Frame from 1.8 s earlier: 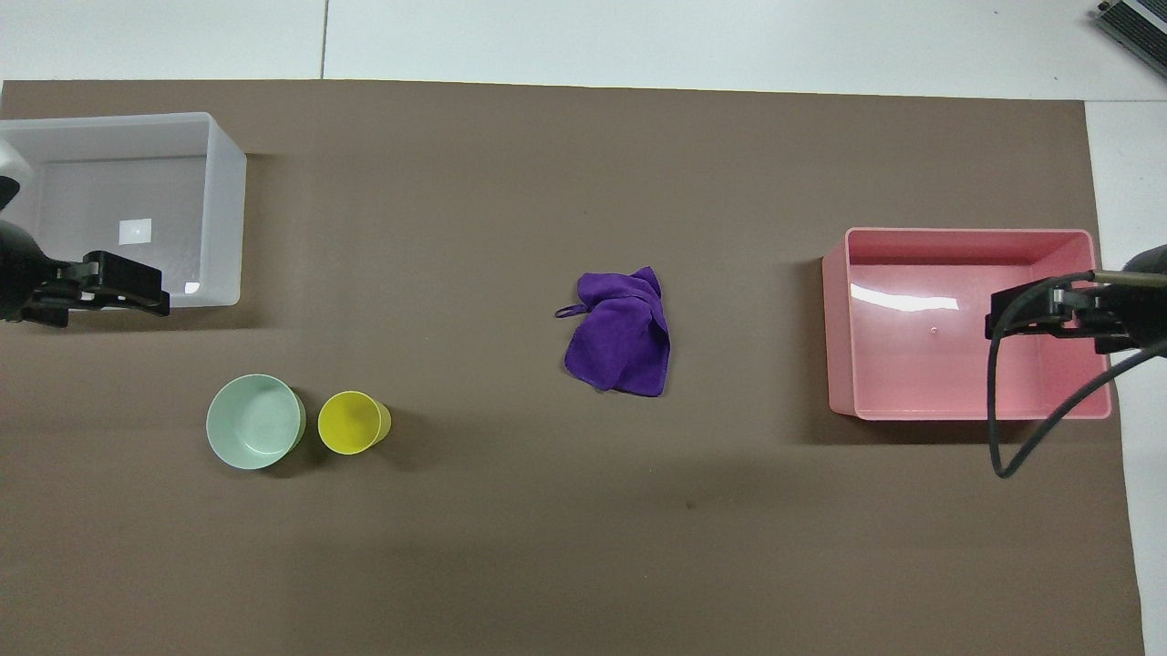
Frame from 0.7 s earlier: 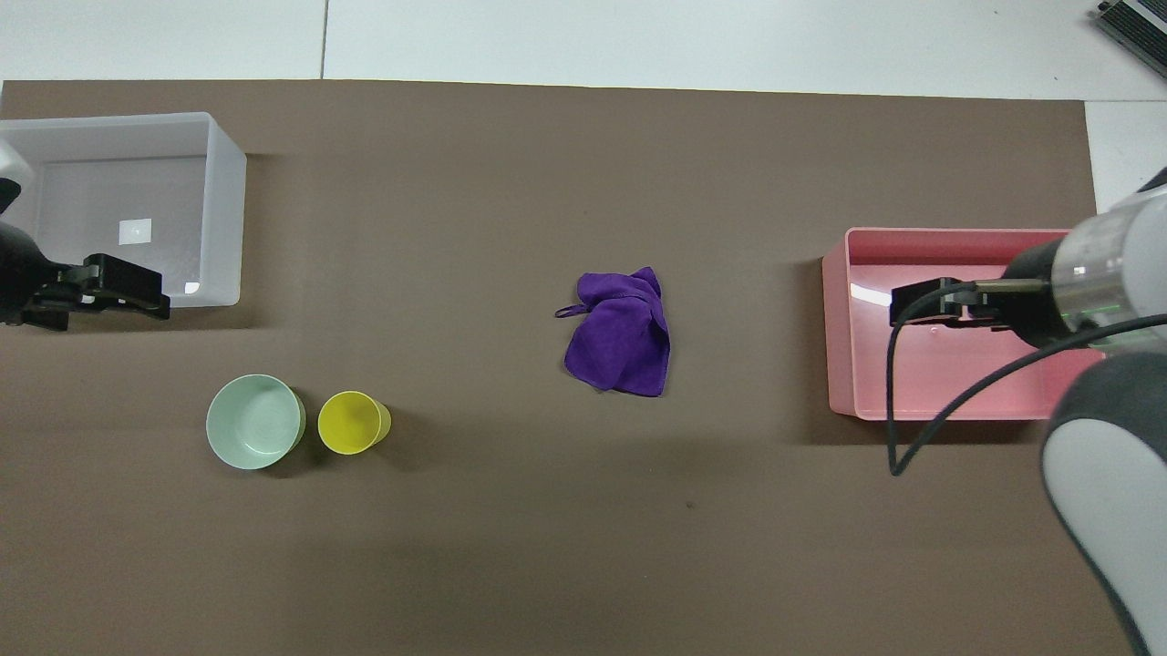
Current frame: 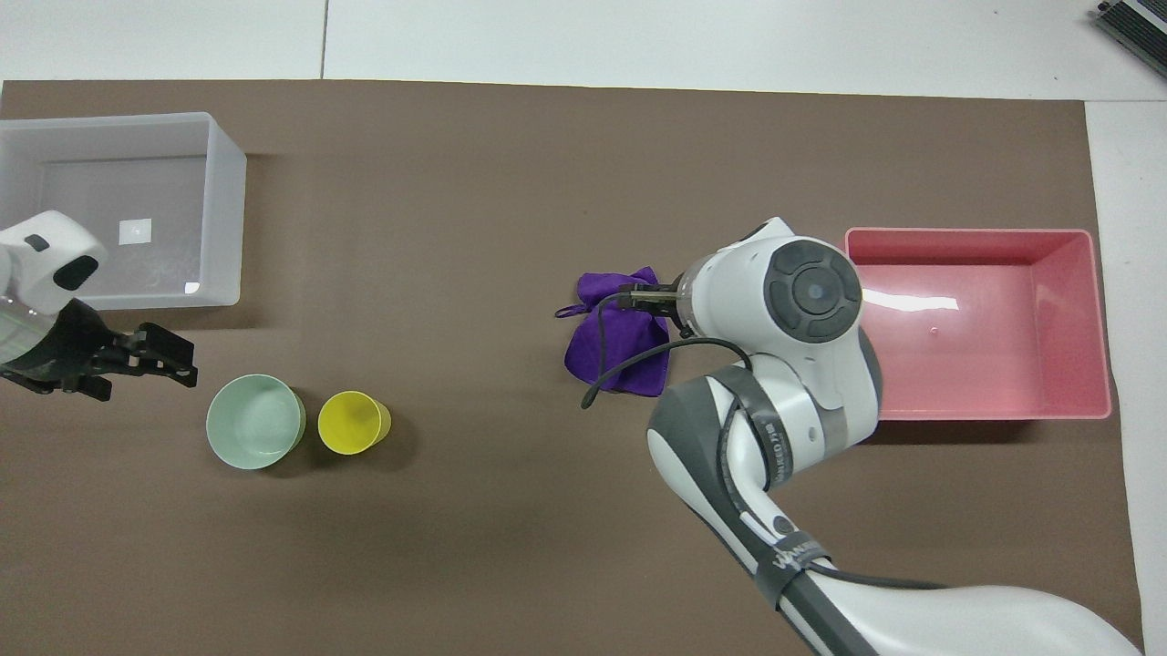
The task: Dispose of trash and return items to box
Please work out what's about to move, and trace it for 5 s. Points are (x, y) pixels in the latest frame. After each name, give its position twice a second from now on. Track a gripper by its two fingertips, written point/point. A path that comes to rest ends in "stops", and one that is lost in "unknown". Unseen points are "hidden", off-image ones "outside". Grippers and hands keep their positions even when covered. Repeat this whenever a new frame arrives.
purple cloth: (618, 333) (618, 333) (623, 332) (643, 331) (717, 328) (986, 330) (924, 338) (908, 350) stops
mint green bowl: (255, 421) (255, 421) (258, 430) (248, 436) (197, 414) (74, 220) (127, 219) (151, 226) stops
robot's left gripper: (185, 373)/(103, 386) (231, 421)/(164, 428) (230, 438)/(206, 440) (162, 435)/(160, 435) (25, 338)/(22, 338) (31, 219)/(28, 220) (84, 235)/(82, 236) (113, 214)/(76, 229) (99, 245)/(20, 268) (258, 382)/(182, 393) (339, 407)/(269, 418)
robot's right gripper: (702, 307)/(634, 299) (643, 320)/(605, 318) (635, 316)/(631, 315) (716, 314)/(711, 313) (932, 318)/(927, 317) (1030, 314)/(1025, 314) (949, 326)/(944, 326) (974, 319)/(919, 318) (962, 308)/(884, 299) (1090, 308)/(992, 296) outside/(1065, 320)

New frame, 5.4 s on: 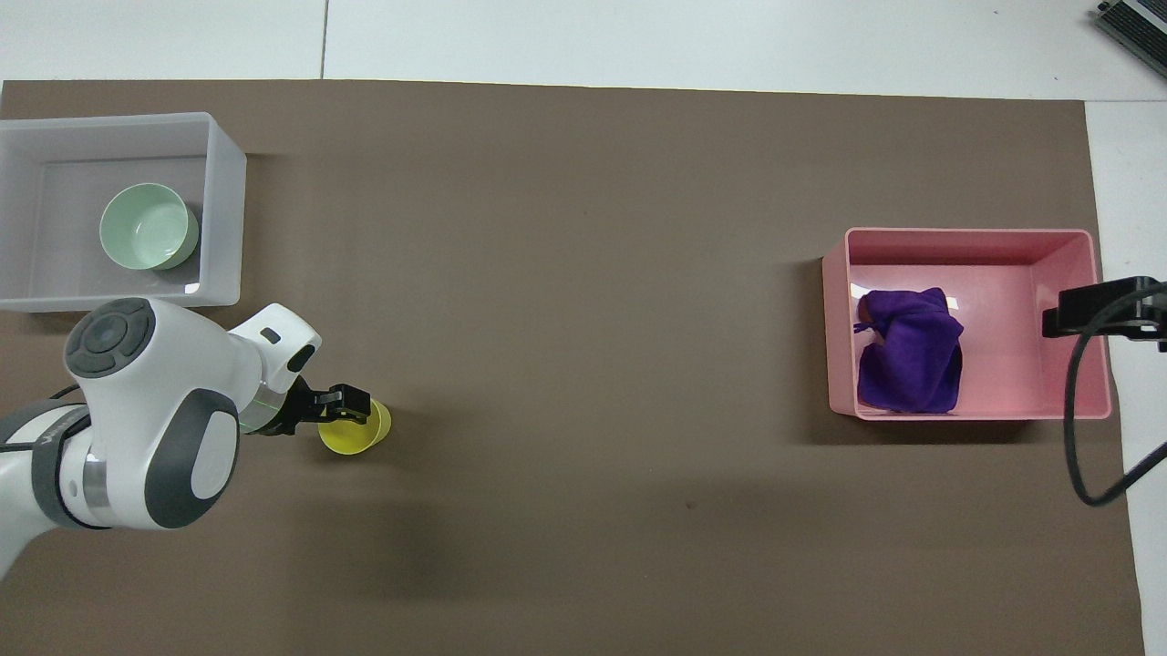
yellow cup: (354, 423) (354, 422) (350, 417) (310, 403) (134, 330) (53, 267) (82, 228) (123, 212) (136, 214) stops
robot's left gripper: (356, 411)/(290, 422) (352, 416)/(309, 423) (333, 420)/(330, 421) (282, 407)/(280, 407) (126, 337)/(123, 339) (20, 264)/(18, 265) (62, 234)/(60, 235) (101, 224)/(95, 227) (116, 203)/(53, 228) (59, 262)/outside (105, 292)/(4, 312)
robot's right gripper: (1161, 338)/(1053, 324) (1150, 342)/(1043, 329) (1150, 342)/(1043, 329) (1150, 342)/(1043, 329) (1150, 342)/(1043, 329) (1148, 344)/(1041, 331) (1146, 347)/(1039, 334) stops

